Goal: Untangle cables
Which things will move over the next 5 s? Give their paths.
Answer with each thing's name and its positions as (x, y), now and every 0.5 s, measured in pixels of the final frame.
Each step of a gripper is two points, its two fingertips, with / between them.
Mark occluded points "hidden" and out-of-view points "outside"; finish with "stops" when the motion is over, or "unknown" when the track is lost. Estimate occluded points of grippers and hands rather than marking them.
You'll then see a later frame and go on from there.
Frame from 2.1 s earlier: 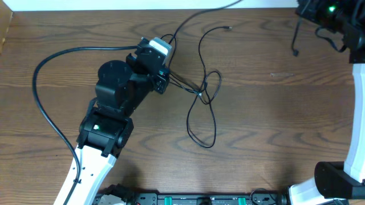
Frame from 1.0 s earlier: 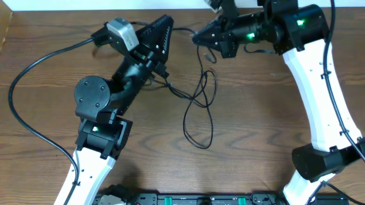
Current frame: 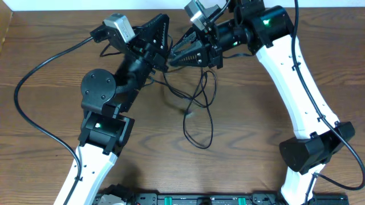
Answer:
short black cable: (148, 61) (146, 68) (147, 68) (147, 68) (149, 66) (153, 63) (156, 60) (188, 46) (291, 23) (359, 63) (358, 70)
robot's left gripper: (165, 16)/(166, 16) (165, 15)/(166, 16) (167, 16)/(168, 17) (174, 21)/(175, 21) (175, 22)/(176, 22) (174, 21)/(175, 22) (169, 19)/(173, 20) (167, 33)/(192, 40) (162, 61)/(188, 67) (161, 75)/(186, 78) (162, 77)/(187, 79)
robot's right gripper: (171, 62)/(169, 57) (166, 63)/(165, 60) (166, 61)/(165, 59) (164, 57)/(164, 57) (169, 56)/(167, 43) (170, 60)/(169, 33) (163, 51)/(163, 51) (213, 7)/(213, 7) outside outside outside

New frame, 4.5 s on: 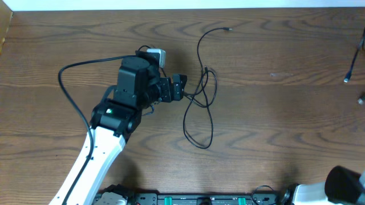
long black cable: (197, 92) (197, 92) (197, 92) (197, 92) (197, 92) (196, 92) (192, 92) (190, 92) (189, 91) (193, 85) (244, 56)
short black cable: (359, 63) (358, 70) (357, 78) (356, 84) stops
robot's left gripper: (161, 75)/(186, 78) (162, 77)/(187, 79) (162, 77)/(187, 79) (162, 77)/(187, 80) (162, 77)/(187, 80) (157, 77)/(183, 78) (118, 81)/(146, 78) stops
robot's right gripper: outside outside outside outside (325, 51)/(345, 64) (243, 55)/(263, 56) (186, 94)/(205, 83) (181, 97)/(200, 82) (180, 102)/(193, 89) (194, 88)/(202, 80) (249, 55)/(261, 52)

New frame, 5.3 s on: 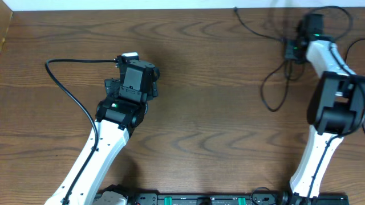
long black cable: (281, 52) (293, 55) (296, 55) (296, 55) (296, 55) (296, 55) (298, 55) (301, 53) (302, 49) (305, 37) (307, 29)
robot's right gripper: (292, 52)/(306, 54) (299, 44)/(318, 58) (308, 25)/(334, 38) (296, 57)/(324, 65) (283, 88)/(313, 91) (286, 112)/(317, 116) (278, 110)/(305, 117) (276, 98)/(302, 106) (277, 90)/(303, 98) (281, 61)/(304, 67) (280, 39)/(300, 45)

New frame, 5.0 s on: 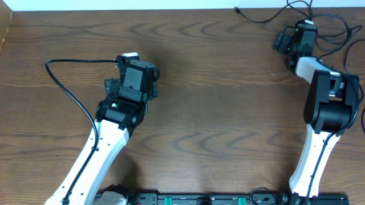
robot's left gripper: (117, 81)/(145, 78) (117, 81)/(145, 78) (117, 81)/(145, 78) (117, 81)/(145, 78) (117, 81)/(145, 78) (117, 81)/(145, 78) (117, 81)/(145, 78) (116, 83)/(145, 80) (112, 76)/(142, 71) (93, 83)/(122, 75) (100, 112)/(125, 105)
robot's right gripper: (280, 39)/(300, 45) (276, 51)/(302, 55) (303, 24)/(340, 26) (298, 39)/(333, 43) (295, 52)/(329, 55) stops

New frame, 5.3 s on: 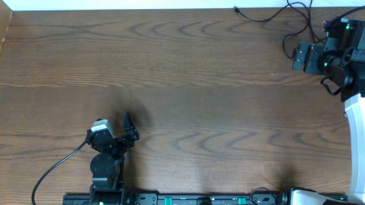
robot's right gripper: (295, 52)/(329, 55) (295, 52)/(329, 56) (295, 52)/(329, 56) (295, 52)/(329, 56) (294, 54)/(328, 59) (287, 46)/(320, 48) (269, 94)/(298, 92) (264, 117)/(291, 115) (266, 117)/(295, 115) (268, 115)/(299, 112) (268, 115)/(299, 112)

